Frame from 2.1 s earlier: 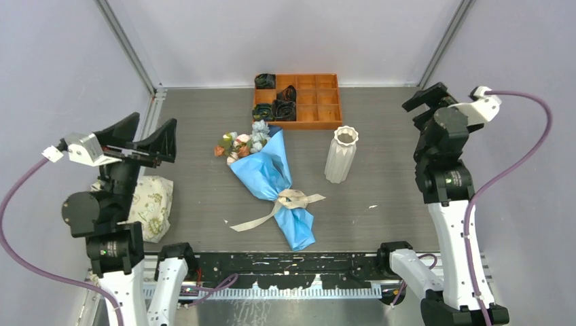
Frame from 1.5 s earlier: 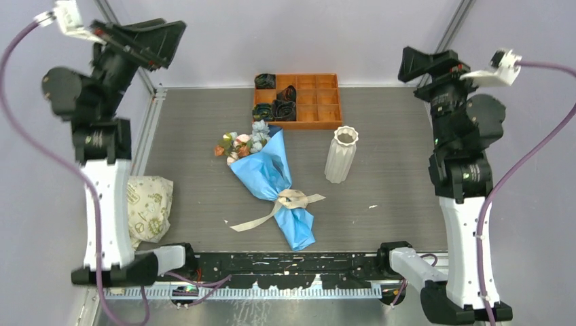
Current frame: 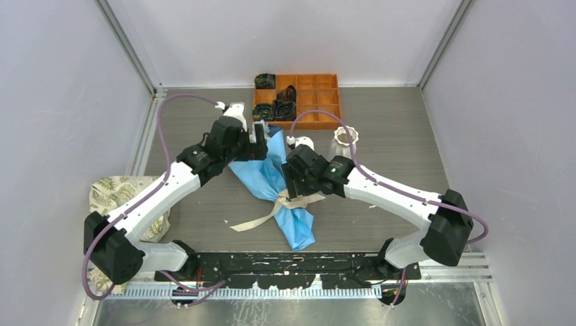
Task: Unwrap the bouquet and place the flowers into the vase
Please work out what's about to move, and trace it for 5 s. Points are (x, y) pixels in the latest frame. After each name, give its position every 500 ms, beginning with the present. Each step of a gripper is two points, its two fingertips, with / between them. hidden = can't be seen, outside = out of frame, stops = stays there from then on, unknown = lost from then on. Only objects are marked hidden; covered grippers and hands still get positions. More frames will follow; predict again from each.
flower bouquet in blue wrapping paper: (269, 180) (269, 180) (272, 180) (273, 180) (277, 175) (281, 171) (283, 173) (281, 180) stops
beige ribbon: (284, 204) (284, 204) (284, 204) (286, 203) (288, 194) (290, 186) (292, 186) (291, 193) (286, 195) (283, 194) (279, 190)
robot's left gripper: (240, 148)/(267, 148) (247, 169)/(270, 168) (248, 177)/(271, 176) (249, 177)/(271, 175) (250, 176)/(272, 174) (255, 173)/(276, 170) (261, 171)/(282, 169) (245, 171)/(268, 170) (200, 160)/(227, 151) (192, 163)/(220, 154) (190, 165)/(218, 156)
robot's right gripper: (290, 192)/(308, 186) (288, 192)/(299, 188) (284, 191)/(296, 185) (280, 189)/(289, 186) (285, 187)/(286, 187) (297, 175)/(298, 175) (303, 170)/(309, 168) (292, 181)/(301, 177) (278, 208)/(286, 203) (282, 205)/(289, 197) (281, 202)/(287, 193)

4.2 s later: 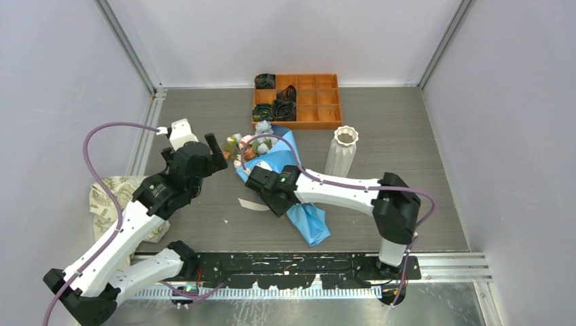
beige ribbon: (284, 195) (281, 192) (278, 189) (275, 186) (275, 186) (275, 186) (275, 186) (281, 188) (292, 190) (292, 190) (280, 188)
robot's left gripper: (192, 161)/(220, 152) (190, 164)/(218, 156) (190, 165)/(218, 156) (188, 166)/(217, 157) (189, 166)/(217, 158) (190, 166)/(218, 157) (193, 167)/(221, 159) (229, 154)/(252, 146) (251, 142)/(271, 135) (242, 129)/(262, 121) (213, 127)/(236, 117)
robot's right gripper: (281, 210)/(289, 203) (279, 202)/(285, 193) (281, 198)/(286, 189) (281, 195)/(286, 186) (283, 192)/(287, 184) (283, 190)/(287, 182) (283, 188)/(283, 188) (293, 186)/(293, 186) (306, 179)/(306, 179) (295, 176)/(295, 176) (265, 176)/(265, 176)

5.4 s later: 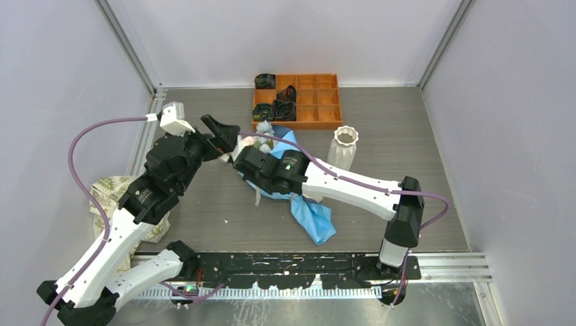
beige ribbon: (284, 189) (288, 190) (287, 189) (286, 187) (286, 188) (285, 182) (282, 169) (279, 156) (282, 171) stops
cream patterned cloth: (129, 214) (129, 214) (130, 213) (131, 213) (131, 213) (131, 212) (129, 211) (128, 209) (128, 209) (124, 217) (122, 224)
robot's left gripper: (210, 136)/(236, 127) (212, 136)/(238, 126) (218, 116)/(245, 109) (220, 122)/(246, 114) (195, 102)/(222, 89) (196, 145)/(221, 133) (221, 162)/(242, 152) (238, 167)/(258, 163) (250, 175)/(272, 175) (263, 187)/(285, 189) (260, 195)/(283, 195)
robot's right gripper: (270, 176)/(270, 176) (269, 177)/(269, 177) (262, 173)/(262, 173) (257, 168)/(257, 168) (262, 176)/(262, 176) (269, 153)/(269, 153) (261, 104)/(261, 104) (253, 65)/(254, 65) (283, 87)/(305, 85) (300, 167)/(315, 165) (288, 203)/(301, 199)

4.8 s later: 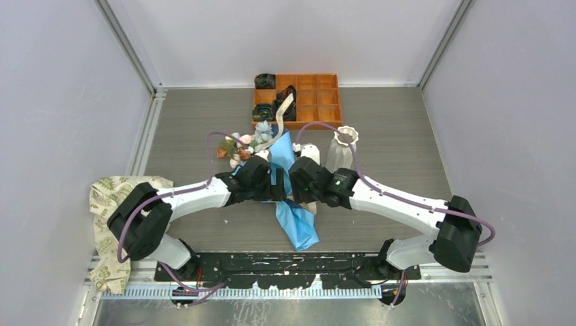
flower bouquet in blue wrapping paper: (273, 181) (274, 183) (275, 185) (276, 187) (275, 188) (273, 187) (268, 183) (255, 180) (250, 180) stops
beige ribbon: (281, 171) (279, 175) (277, 178) (275, 182) (275, 181) (275, 180) (269, 176) (257, 173) stops
cream patterned cloth: (121, 225) (123, 222) (125, 218) (127, 214) (126, 221) (122, 226) (122, 226) (124, 223) (127, 219) stops
robot's left gripper: (261, 194)/(284, 195) (248, 197)/(273, 197) (227, 198)/(252, 196) (243, 190)/(266, 192) (263, 205)/(285, 216) (267, 199)/(288, 209) (271, 196)/(278, 198) (251, 200)/(252, 200) (243, 198)/(243, 198) (242, 203)/(242, 203) (240, 202)/(241, 202)
robot's right gripper: (296, 195)/(310, 191) (291, 219)/(304, 216) (305, 225)/(318, 221) (298, 204)/(315, 200) (316, 198)/(327, 198) (325, 198)/(330, 198) (317, 202)/(322, 201) (296, 213)/(301, 212) (289, 216)/(295, 215) (263, 199)/(272, 196) (256, 200)/(266, 198)

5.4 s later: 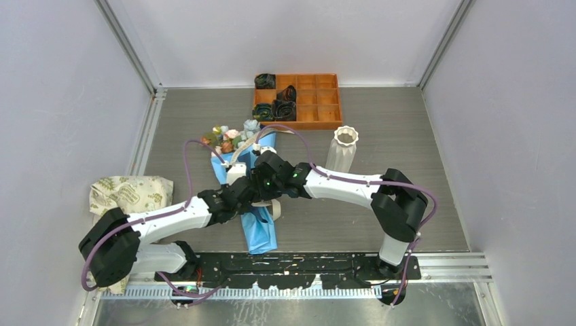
robot's left gripper: (240, 202)/(241, 202) (240, 201)/(241, 201) (239, 195)/(240, 195) (238, 180)/(239, 180) (228, 190)/(228, 190) (231, 191)/(232, 191) (241, 191)/(242, 191) (234, 189)/(235, 189) (233, 189)/(242, 189) (229, 189)/(244, 188) (235, 189)/(244, 188)
robot's right gripper: (251, 199)/(261, 197) (251, 202)/(260, 200) (257, 193)/(257, 193) (262, 181)/(263, 181) (273, 180)/(278, 179) (253, 191)/(259, 189) (249, 193)/(254, 191) (253, 181)/(260, 179) (263, 178)/(269, 177) (264, 179)/(271, 178) (268, 179)/(275, 178)

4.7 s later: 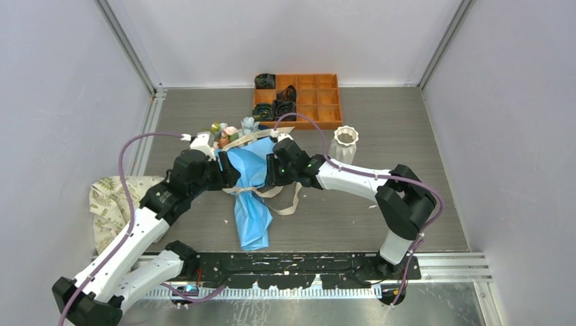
robot's left gripper: (224, 175)/(239, 173) (239, 198)/(247, 198) (231, 200)/(244, 199) (234, 195)/(248, 194) (239, 182)/(247, 182) (226, 179)/(244, 178) (234, 188)/(244, 189) (238, 193)/(246, 194) (241, 193)/(242, 194) (236, 194)/(237, 194) (235, 194)/(236, 194)
robot's right gripper: (266, 182)/(273, 180) (268, 174)/(276, 173) (271, 176)/(278, 175) (272, 178)/(279, 177) (269, 181)/(276, 179) (268, 183)/(274, 182) (269, 184)/(276, 183) (270, 185)/(277, 184) (269, 186)/(276, 185) (257, 192)/(264, 190) (249, 190)/(255, 188)

